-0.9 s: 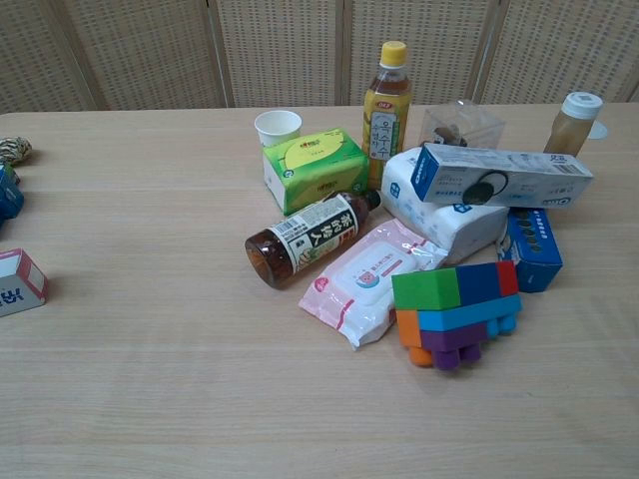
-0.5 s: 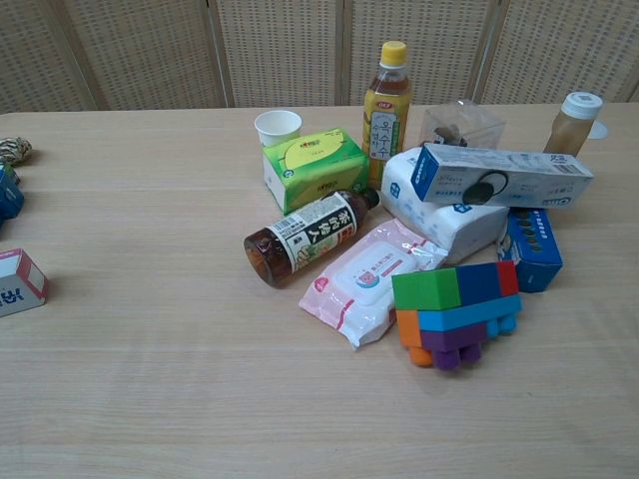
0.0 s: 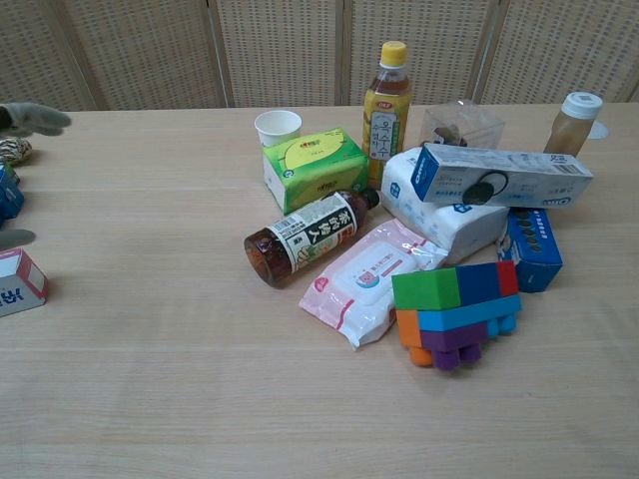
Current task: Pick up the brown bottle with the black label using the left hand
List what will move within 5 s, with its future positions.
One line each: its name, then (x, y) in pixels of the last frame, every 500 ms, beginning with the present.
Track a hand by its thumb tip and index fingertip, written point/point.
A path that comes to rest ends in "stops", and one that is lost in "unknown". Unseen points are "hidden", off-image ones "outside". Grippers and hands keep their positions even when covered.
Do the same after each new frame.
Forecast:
brown bottle with black label: (309, 234) (309, 234) (310, 234) (301, 219) (298, 214) (306, 213) (312, 212) (313, 212) (314, 212) (322, 212) (326, 214)
left robot hand: (33, 237)/(69, 121) (235, 257)/(257, 159) (298, 261)/(313, 166) (249, 230)/(260, 139) (215, 215)/(216, 124) (256, 257)/(255, 172) (271, 256)/(266, 177) (269, 243)/(262, 167) (289, 241)/(283, 165) (303, 254)/(302, 179) (309, 258)/(312, 190)

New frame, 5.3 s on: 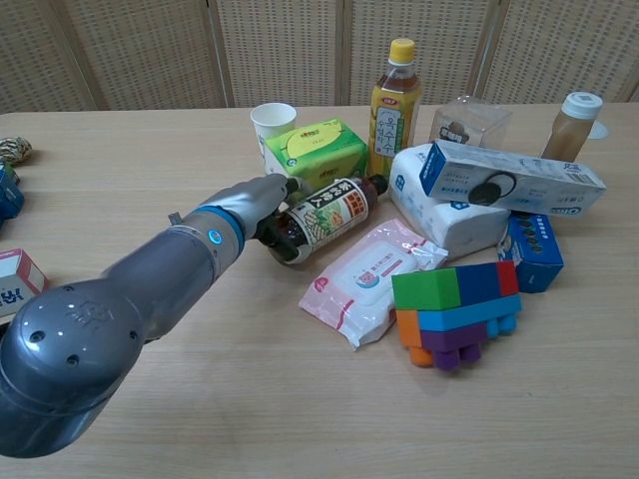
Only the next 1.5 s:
brown bottle with black label: (324, 217) (304, 193) (281, 122) (256, 34)
left robot hand: (309, 249)/(310, 192) (292, 184)/(299, 146) (261, 78)/(269, 49) outside

